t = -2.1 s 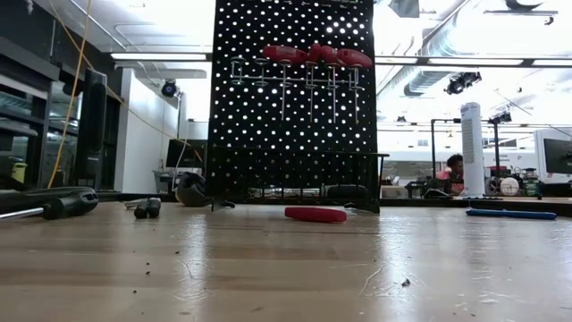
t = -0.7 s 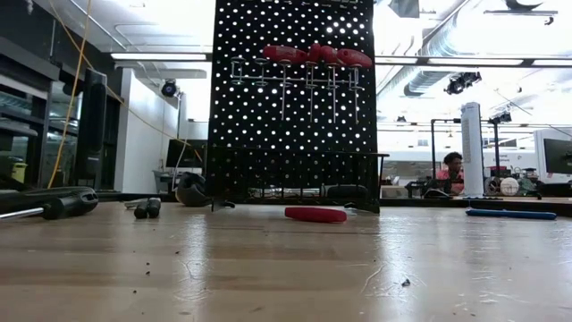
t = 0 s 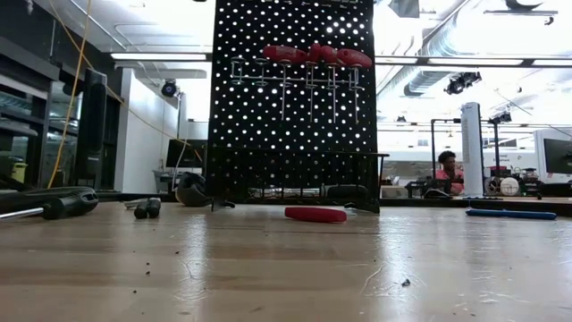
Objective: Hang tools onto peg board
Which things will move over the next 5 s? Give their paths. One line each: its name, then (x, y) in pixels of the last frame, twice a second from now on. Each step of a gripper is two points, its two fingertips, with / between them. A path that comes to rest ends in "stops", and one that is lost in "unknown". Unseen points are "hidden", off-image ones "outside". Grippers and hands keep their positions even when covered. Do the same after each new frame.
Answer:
red T-handle hex key: hidden hidden hidden hidden (259, 7) (259, 20) (257, 37) (263, 57) (269, 65) stops
right gripper: outside outside outside outside outside (252, 11)/(262, 13) (250, 25)/(261, 27) (250, 26)/(268, 29) (261, 52)/(283, 54) (278, 102)/(298, 103) (295, 151)/(313, 151)

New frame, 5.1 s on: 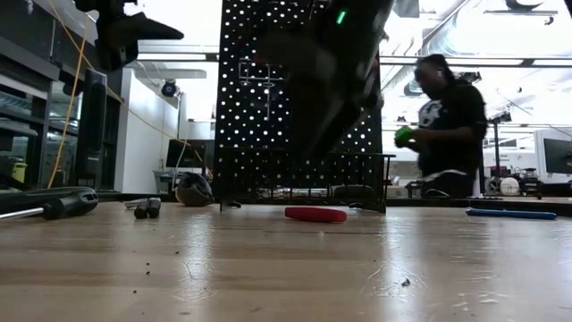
red T-handle hex key: (316, 215) (316, 215) (308, 215) (301, 216) (309, 217) (316, 217) (316, 217) (330, 217) (378, 218) (386, 219) (386, 219)
left gripper: (183, 36)/(177, 37) (186, 7)/(179, 9) (188, 6)/(181, 7) (189, 7)/(182, 9) (190, 7)/(183, 9) (190, 7)/(184, 9) (191, 6)/(184, 8) (191, 5)/(185, 7) outside outside outside
right gripper: (299, 161)/(316, 161) (295, 183)/(316, 181) (291, 208)/(310, 203) (295, 218)/(307, 213) (296, 199)/(306, 194) (290, 187)/(299, 182) (290, 201)/(297, 195) (299, 199)/(305, 191) (323, 95)/(331, 87) (398, 141)/(397, 131) (424, 216)/(399, 206)

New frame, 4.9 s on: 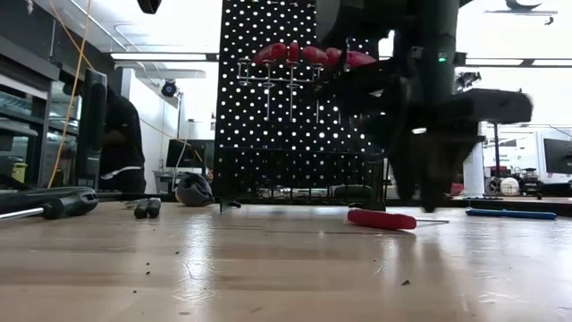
red T-handle hex key: (386, 219) (385, 216) (368, 166) (311, 13) hidden (304, 2) hidden hidden hidden hidden hidden
right gripper: (430, 213)/(405, 202) (404, 220)/(381, 216) (381, 167)/(368, 165) (308, 5)/(296, 4) outside outside outside outside outside outside outside

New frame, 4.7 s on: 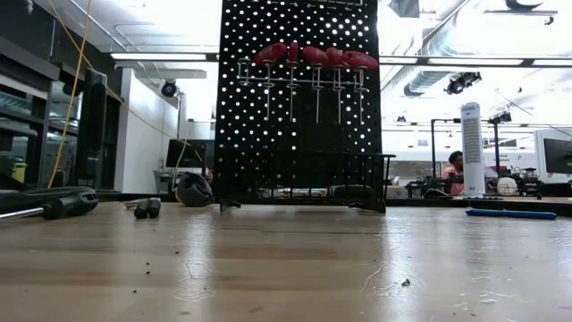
red T-handle hex key: hidden hidden hidden hidden (248, 14) (250, 16) (249, 27) (247, 44) (244, 61) stops
left gripper: outside outside outside outside (248, 1)/(250, 4) (250, 3)/(252, 7) (215, 24)/(221, 27) (155, 59)/(168, 59) (94, 93)/(114, 90) (84, 157)/(116, 145) (68, 205)/(107, 196)

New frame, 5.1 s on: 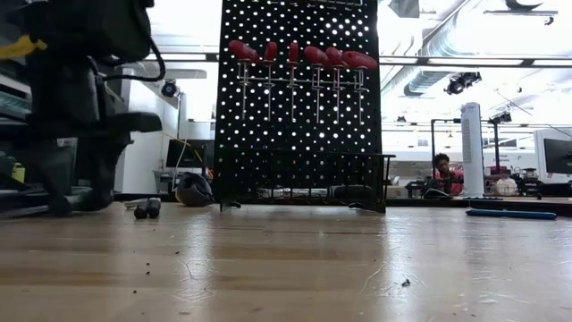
black-handled screwdriver: (64, 205) (77, 207) (57, 194) (70, 100) hidden hidden hidden hidden hidden hidden hidden
left gripper: (64, 213)/(104, 206) (89, 211)/(118, 211) (77, 204)/(102, 206) (93, 120)/(113, 123) outside outside outside outside outside outside outside

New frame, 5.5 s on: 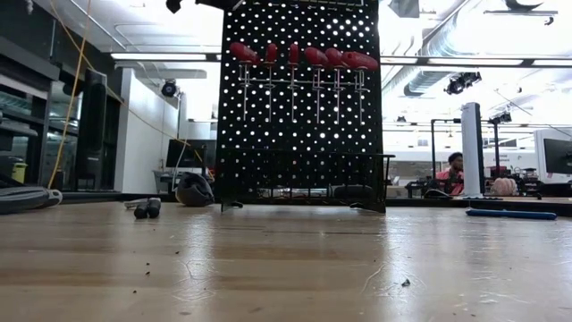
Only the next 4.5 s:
black-handled screwdriver: (240, 2) (245, 3) hidden (93, 196) (93, 196) (93, 196) (93, 196) (92, 196) (106, 155) (130, 32)
left gripper: outside outside outside outside (102, 143)/(113, 148) (112, 154)/(120, 158) (114, 186)/(123, 187) (105, 203)/(114, 202) (105, 162)/(112, 160) (120, 38)/(127, 37)

